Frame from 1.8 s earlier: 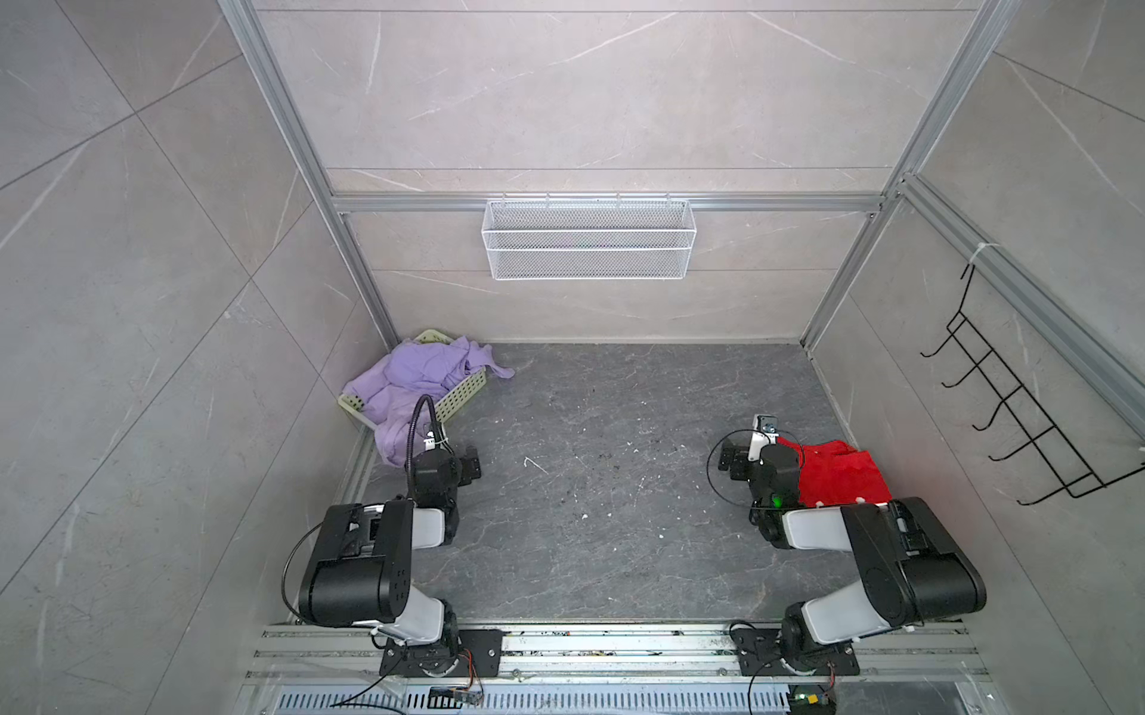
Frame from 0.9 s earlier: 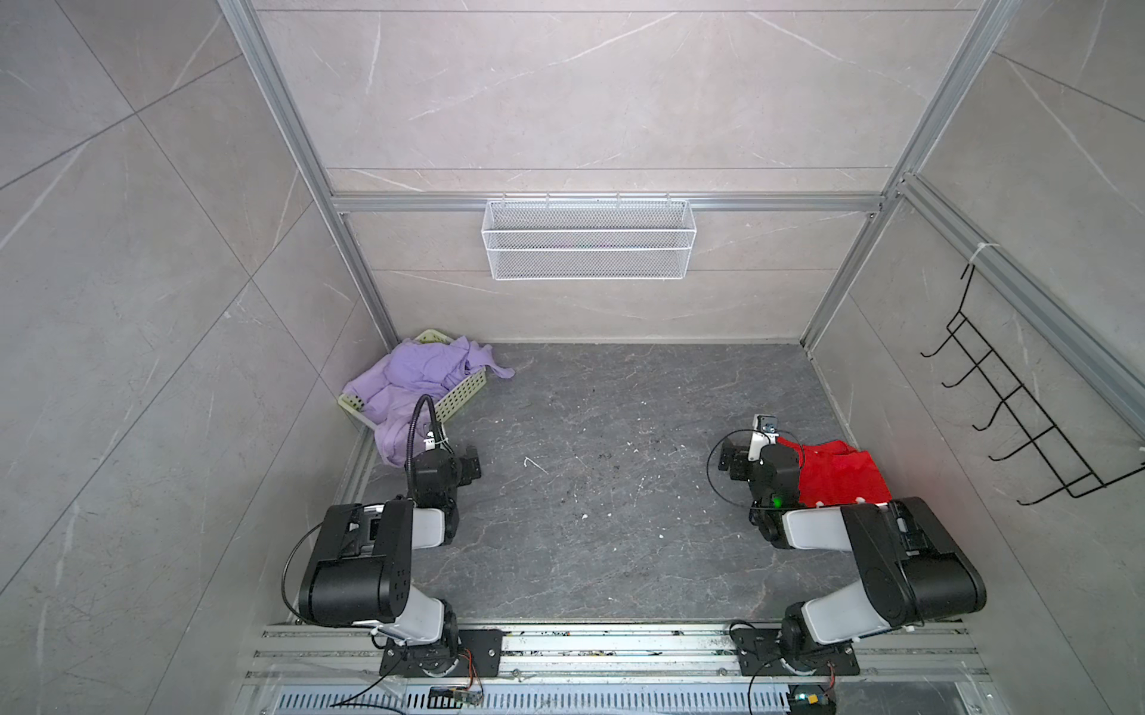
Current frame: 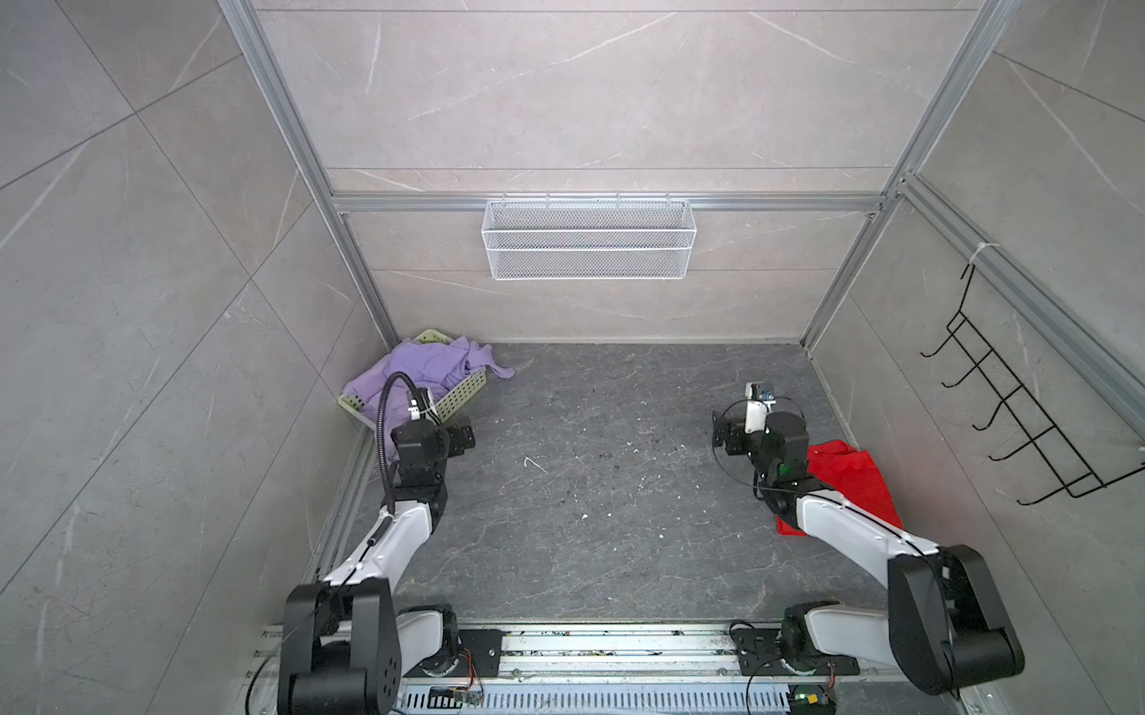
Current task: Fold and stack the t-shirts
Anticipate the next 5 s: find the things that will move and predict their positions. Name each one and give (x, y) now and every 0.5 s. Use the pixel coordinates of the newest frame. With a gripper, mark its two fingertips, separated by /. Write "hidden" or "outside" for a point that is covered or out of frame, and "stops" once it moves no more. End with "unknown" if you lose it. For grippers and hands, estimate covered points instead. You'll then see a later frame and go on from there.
purple t-shirt with SHINE print: (435, 366) (435, 366) (435, 366) (435, 366) (435, 366) (435, 366) (436, 365) (449, 331) (572, 347) (581, 445) (581, 445)
robot's left gripper: (414, 423)/(460, 413) (489, 381)/(526, 362) (513, 395)/(546, 373) (445, 375)/(483, 352) (418, 376)/(451, 357) (434, 377)/(454, 362) (445, 366)/(446, 365) (441, 299)/(442, 299) (519, 319)/(532, 308) (482, 388)/(513, 370) (491, 458)/(515, 445)
robot's right gripper: (714, 413)/(758, 411) (642, 358)/(671, 369) (613, 356)/(641, 375) (615, 351)/(648, 368) (528, 386)/(560, 390) (498, 383)/(531, 380) (514, 392)/(551, 389) (552, 371)/(591, 369) (643, 325)/(684, 334) (648, 344)/(690, 355) (611, 412)/(647, 419)

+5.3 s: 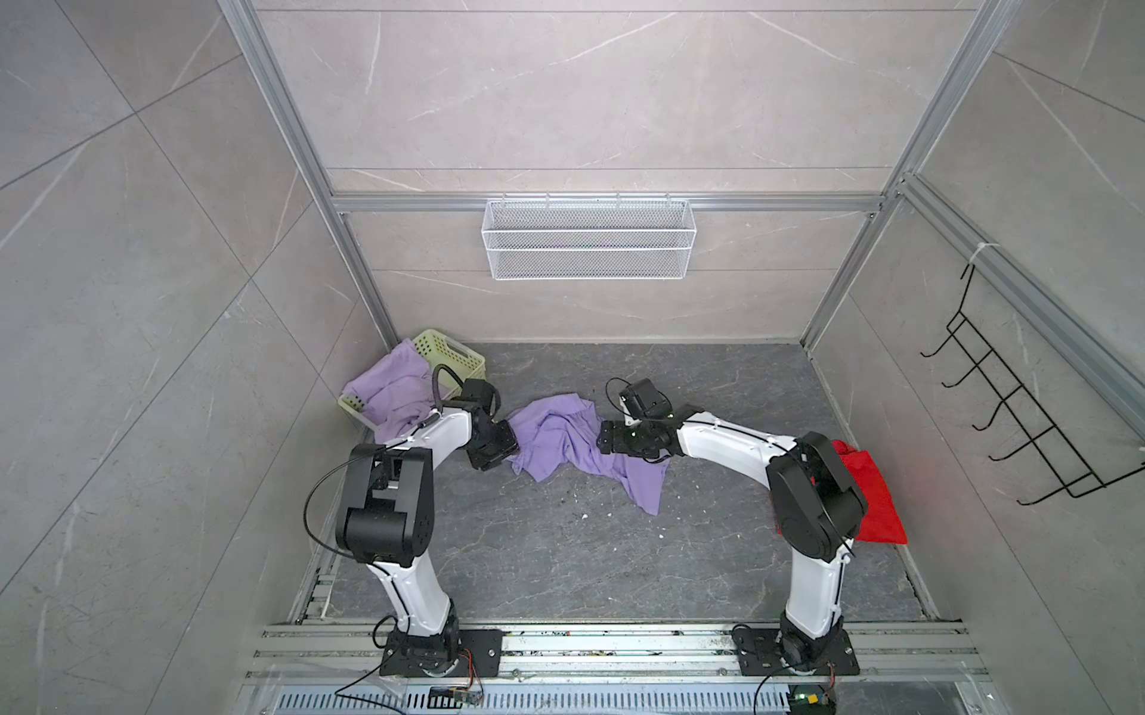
purple t-shirt with SHINE print: (581, 445) (583, 423) (585, 400) (609, 387) (680, 420) (709, 420) (664, 373) (655, 389) (669, 449) stops
robot's left gripper: (502, 459)/(518, 449) (514, 429)/(514, 428) (482, 357)/(483, 357) (480, 342)/(481, 341) (464, 340)/(472, 334) (514, 390)/(525, 382) (503, 377)/(514, 368) (473, 387)/(487, 377) (540, 412)/(555, 405) (553, 414)/(567, 408) (574, 404)/(580, 402)
robot's right gripper: (597, 443)/(630, 447) (607, 444)/(608, 445) (686, 366)/(687, 366) (706, 335)/(708, 335) (732, 304)/(734, 304) (734, 328)/(736, 328) (675, 262)/(676, 263) (792, 375)/(835, 404) (730, 402)/(758, 431) (673, 455)/(698, 484) (657, 485)/(681, 513)

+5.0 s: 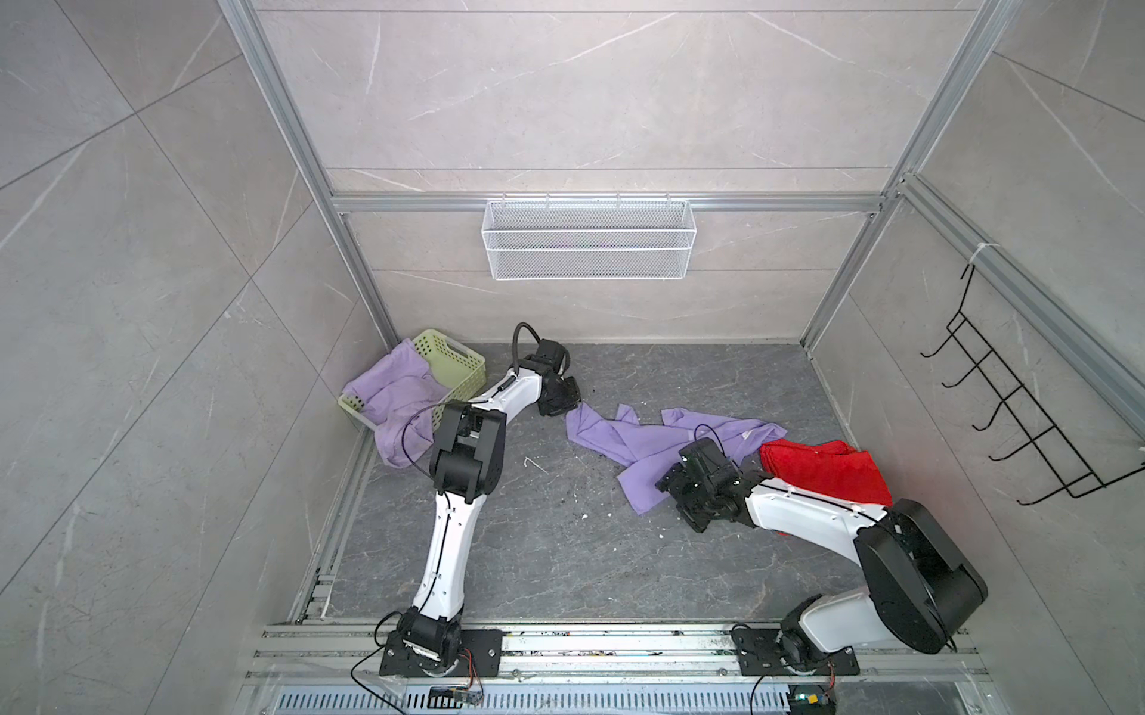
purple t-shirt with SHINE print: (671, 449) (669, 445) (658, 414) (644, 386) (634, 375) (624, 314) (623, 389) (607, 445) stops
robot's left gripper: (574, 404)/(580, 402) (580, 406)/(580, 406) (514, 346)/(515, 346) (456, 314)/(457, 313) (475, 311)/(475, 310) (460, 245)/(461, 245) (501, 461)/(502, 460) (495, 490)/(495, 490) (477, 483)/(477, 483) stops
robot's right gripper: (657, 485)/(681, 513) (658, 489)/(659, 490) (732, 387)/(733, 388) (802, 315)/(803, 315) (758, 255)/(759, 255) (801, 179)/(803, 180) (742, 462)/(743, 463) (729, 494)/(730, 495) (716, 461)/(718, 462) (724, 500)/(737, 510) (715, 501)/(733, 513)

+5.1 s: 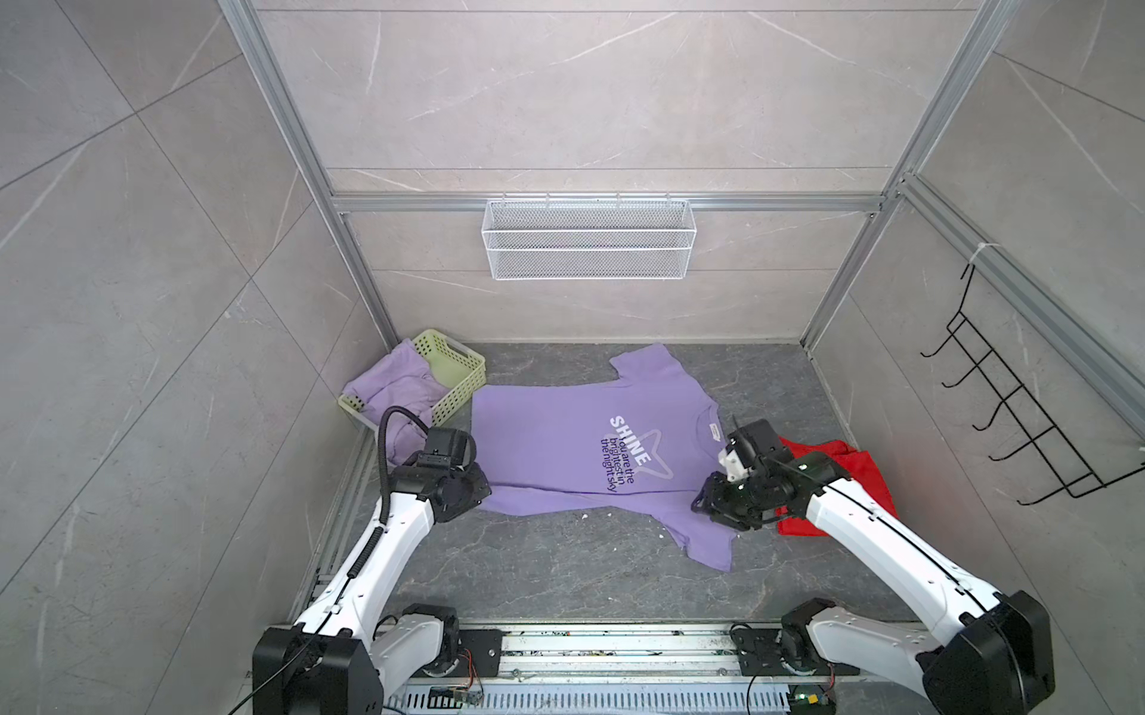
robot's left gripper: (473, 492)/(474, 491) (473, 491)/(474, 490) (473, 492)/(473, 491) (474, 496)/(475, 495) (459, 537)/(471, 526) (468, 500)/(490, 482) (488, 430)/(513, 415) (495, 409)/(520, 395) (503, 402)/(526, 387) (527, 375)/(547, 360) (530, 374)/(550, 359)
robot's right gripper: (693, 507)/(711, 516) (652, 532)/(674, 536) (656, 541)/(679, 541) (641, 570)/(665, 567) (622, 499)/(646, 498) (656, 450)/(679, 458) (642, 387)/(661, 397) (642, 374)/(658, 384) (657, 370)/(672, 382) (682, 358)/(695, 372) (684, 352)/(698, 366)

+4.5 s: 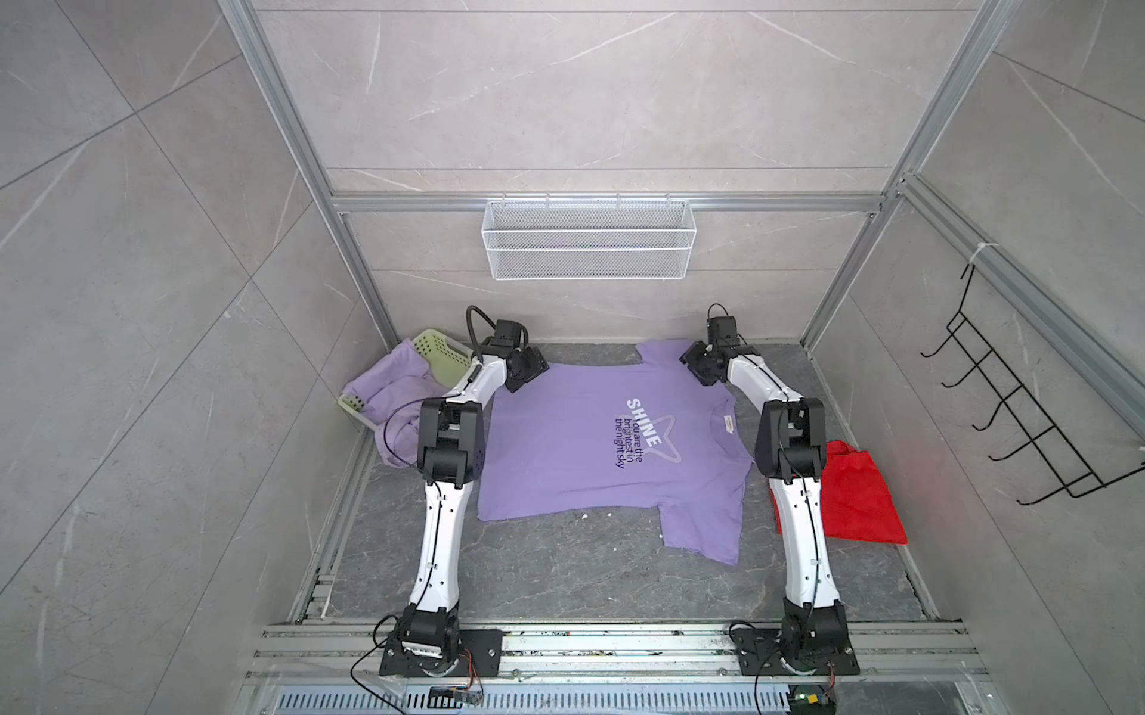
purple t-shirt with SHINE print: (623, 443) (627, 440) (631, 437) (632, 436) (632, 458) (631, 483) (625, 493) stops
robot's left gripper: (527, 375)/(547, 360) (530, 374)/(550, 359) (526, 382)/(548, 366) (533, 439)/(556, 424) (525, 468)/(548, 451) (518, 490)/(541, 471) (513, 500)/(537, 480) (515, 423)/(542, 409) (517, 407)/(542, 395) (514, 424)/(538, 411) (505, 426)/(530, 412)
robot's right gripper: (682, 358)/(695, 372) (684, 352)/(698, 366) (695, 358)/(712, 371) (698, 419)/(715, 434) (708, 458)/(726, 474) (714, 483)/(733, 500) (719, 498)/(739, 515) (712, 398)/(732, 412) (694, 383)/(710, 397) (693, 403)/(709, 418) (698, 396)/(716, 409)

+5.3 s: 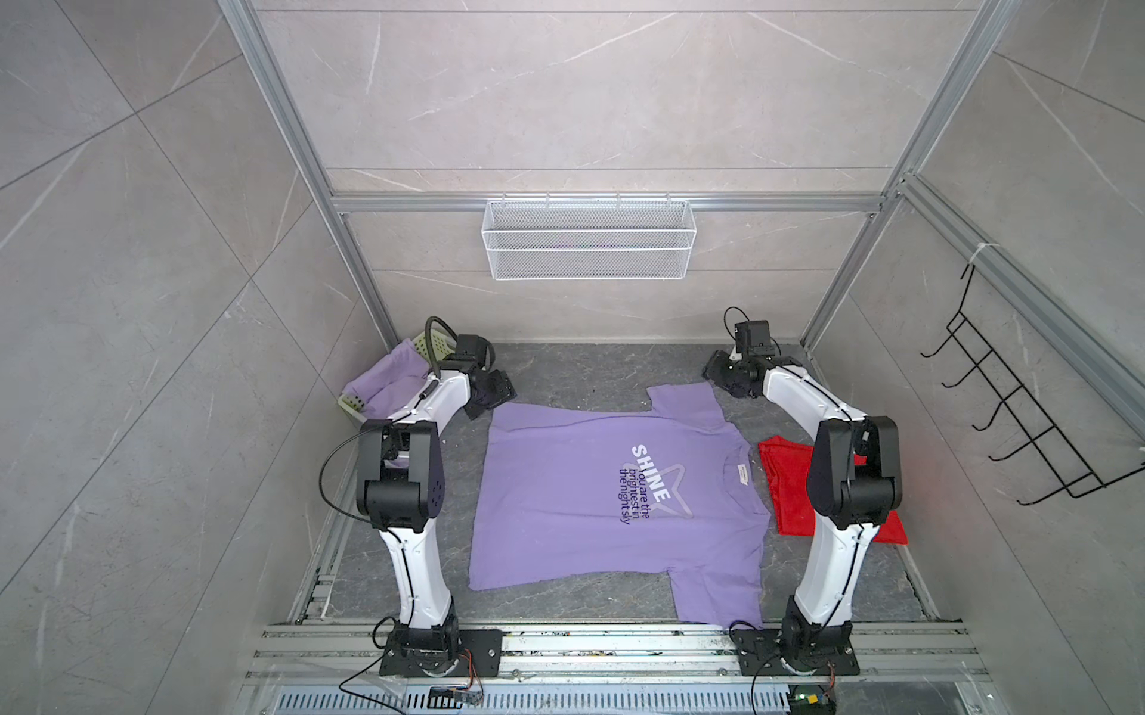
robot's left gripper: (488, 404)/(513, 390) (490, 405)/(512, 395) (495, 406)/(512, 398) (505, 400)/(507, 399) (507, 400)/(508, 399) (508, 399)/(508, 399) (503, 378)/(504, 378) (500, 398)/(501, 397) (495, 412)/(496, 412) (493, 431)/(494, 431) (489, 436)/(490, 436)
robot's right gripper: (704, 369)/(724, 381) (705, 380)/(730, 392) (705, 390)/(730, 401) (703, 388)/(727, 398) (701, 396)/(714, 402) (709, 395)/(709, 395) (718, 369)/(719, 370) (724, 387)/(725, 387) (730, 421)/(731, 421) (728, 443)/(729, 443) (731, 447)/(732, 447)

